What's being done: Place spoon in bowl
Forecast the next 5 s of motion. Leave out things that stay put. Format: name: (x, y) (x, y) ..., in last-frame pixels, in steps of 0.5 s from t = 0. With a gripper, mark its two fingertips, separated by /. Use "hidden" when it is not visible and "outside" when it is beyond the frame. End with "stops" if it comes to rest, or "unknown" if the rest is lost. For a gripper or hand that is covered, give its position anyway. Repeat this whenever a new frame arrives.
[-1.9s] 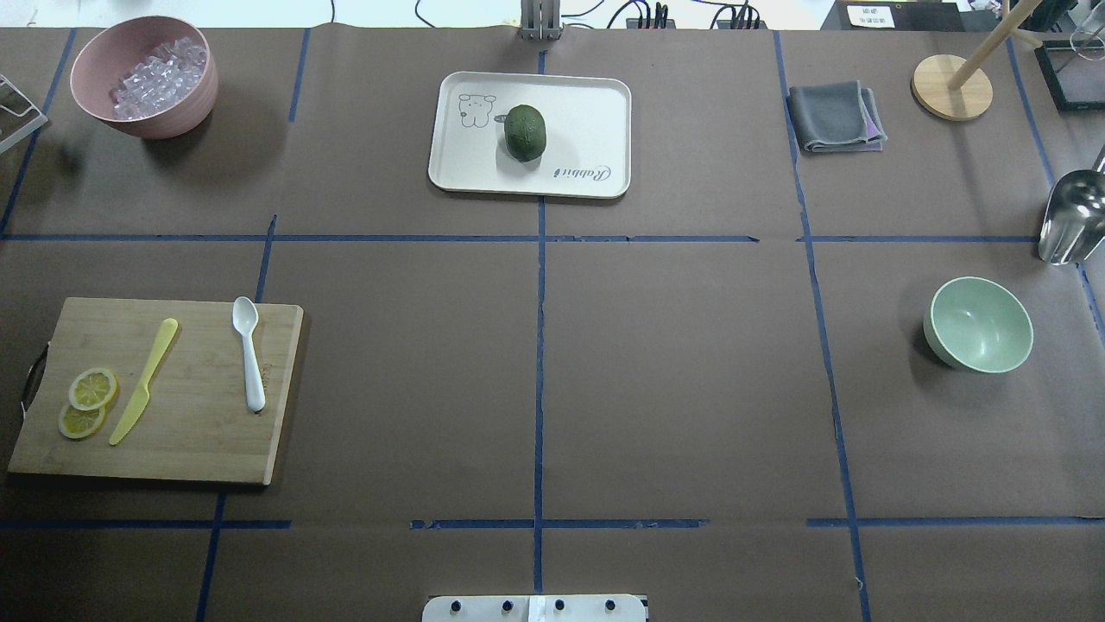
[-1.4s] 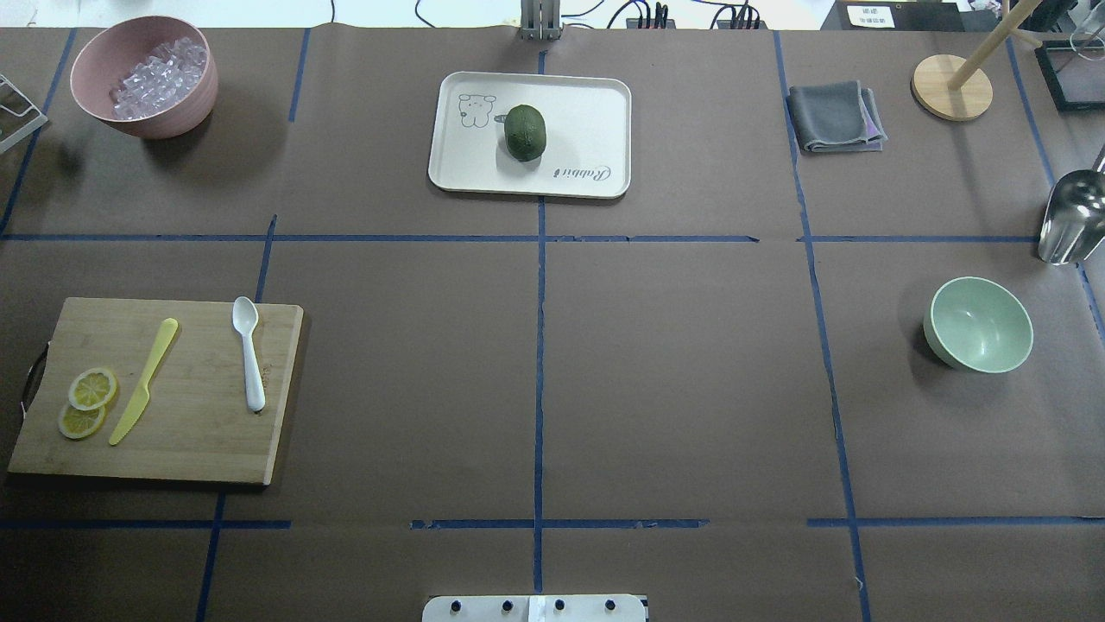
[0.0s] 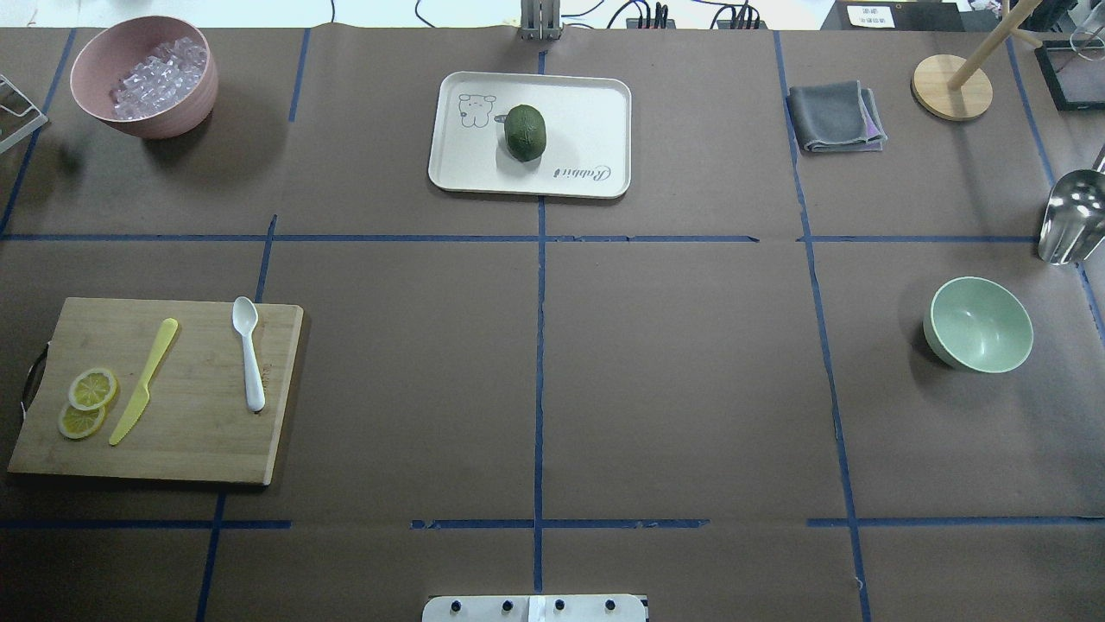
light green bowl: (977, 325) (977, 325) (977, 325) (977, 325) (970, 318) (925, 278) (796, 247) (633, 275) (553, 322) (539, 326) (535, 332)
robot's right gripper: outside (1019, 264)/(1076, 268) (990, 307)/(1048, 307) (990, 316)/(1043, 316) (1010, 323)/(1014, 323) (988, 288)/(990, 288) (841, 246)/(843, 247) (671, 295)/(674, 296) (600, 332)/(603, 332) (588, 336)/(591, 337) (574, 340)/(587, 343)

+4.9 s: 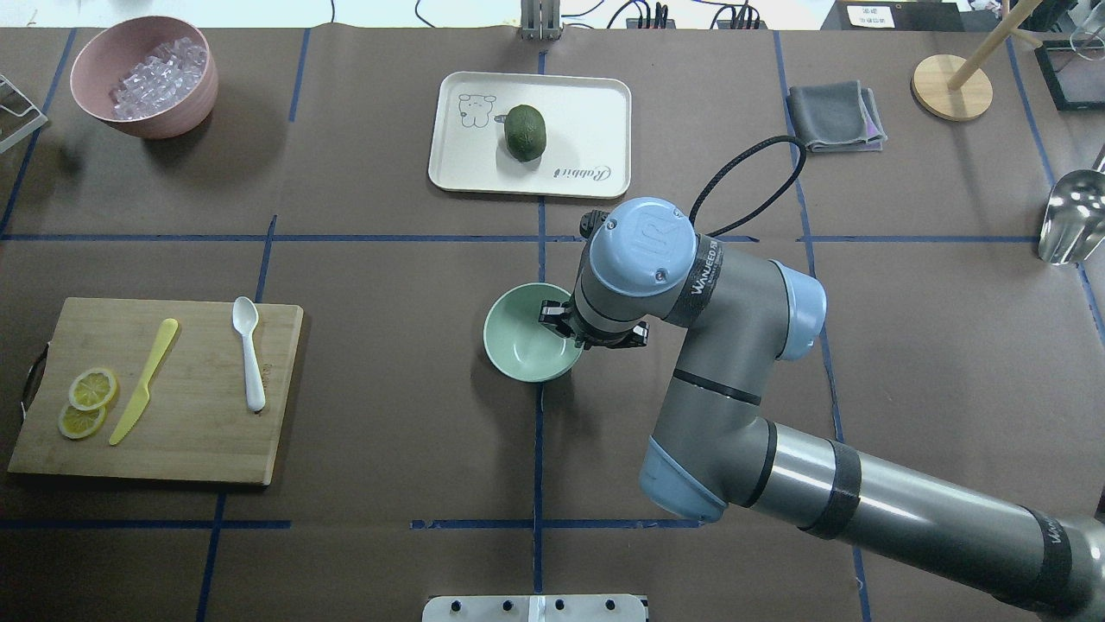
robot's left gripper: outside outside outside (40, 282)/(115, 274) (177, 327)/(247, 318) (213, 339)/(279, 331) (215, 344)/(278, 336) (216, 345)/(273, 338) (219, 346)/(271, 340) (221, 347)/(269, 341) (238, 346)/(258, 343)
robot's right gripper: (580, 339)/(586, 340) (555, 331)/(601, 341) (575, 298)/(640, 312) (674, 256)/(743, 258) (818, 205)/(889, 202) (916, 198)/(987, 193) (924, 197)/(996, 192) stops

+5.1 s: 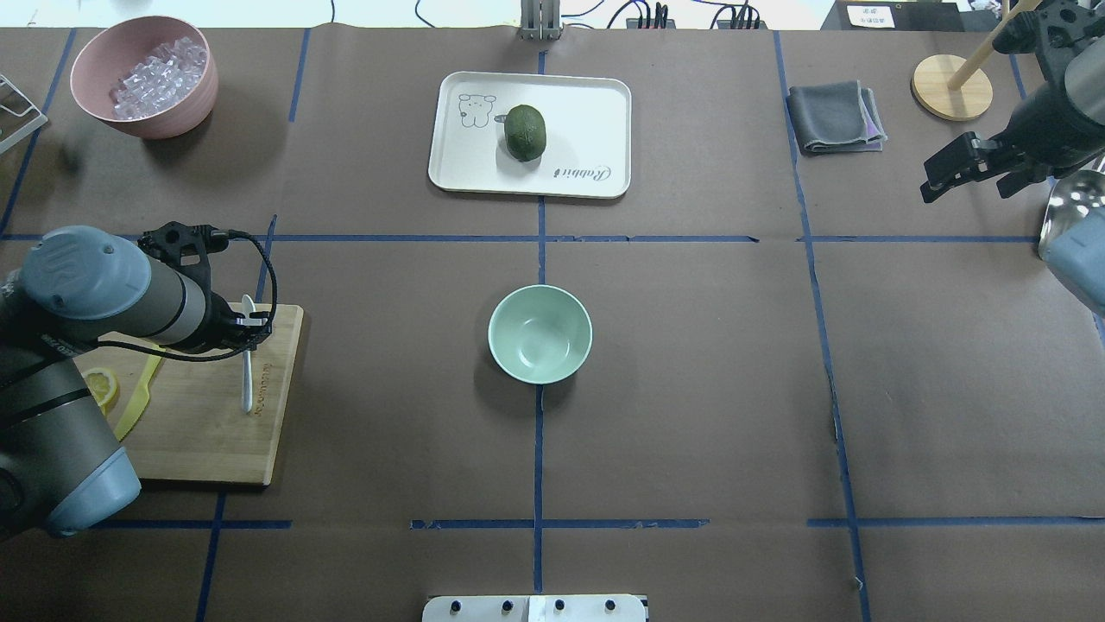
white plastic spoon: (247, 354) (252, 359) (270, 359) (401, 358) (455, 362) (506, 367) (548, 367) (549, 352) stops
robot's left gripper: (243, 345)/(254, 344) (249, 348)/(255, 348) (266, 347)/(273, 346) (389, 342)/(395, 340) (511, 342)/(517, 341) (535, 339)/(541, 337) (525, 344)/(550, 336) (491, 350)/(560, 328) (356, 310)/(431, 300) (160, 243)/(235, 246) outside/(35, 221)
robot's right gripper: (926, 196)/(998, 192) (926, 195)/(997, 190) (929, 199)/(1000, 194) (932, 203)/(1003, 198) (937, 208)/(1009, 204) (937, 209)/(1009, 205) (938, 209)/(1009, 205) (945, 210)/(1017, 206) (1041, 222)/outside outside outside

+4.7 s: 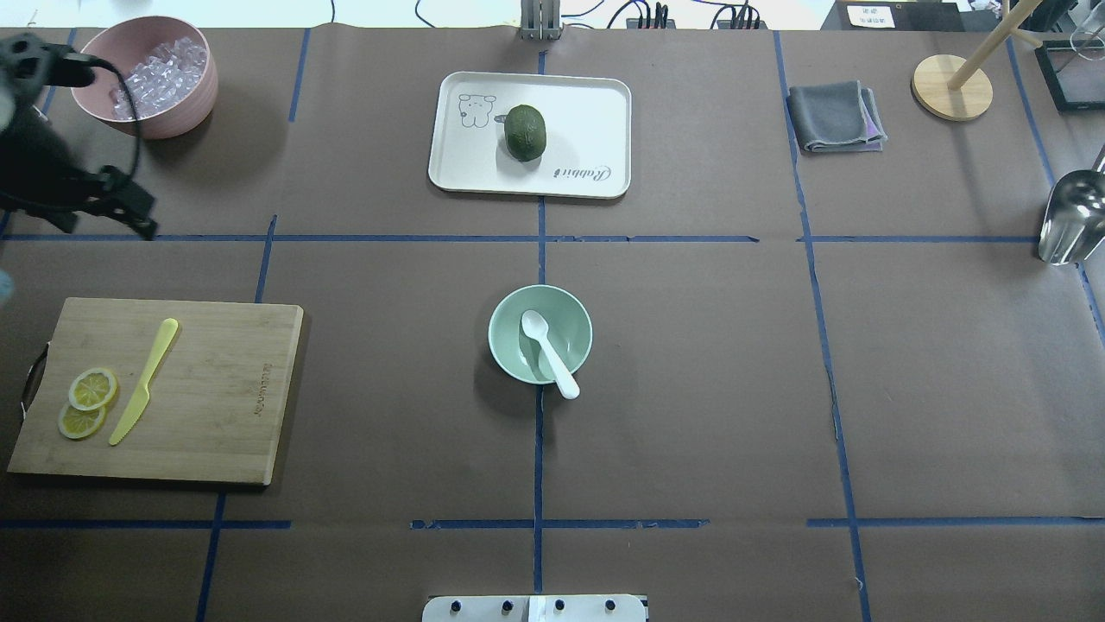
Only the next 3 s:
robot's left gripper: (76, 227)/(151, 234) outside outside outside outside stops

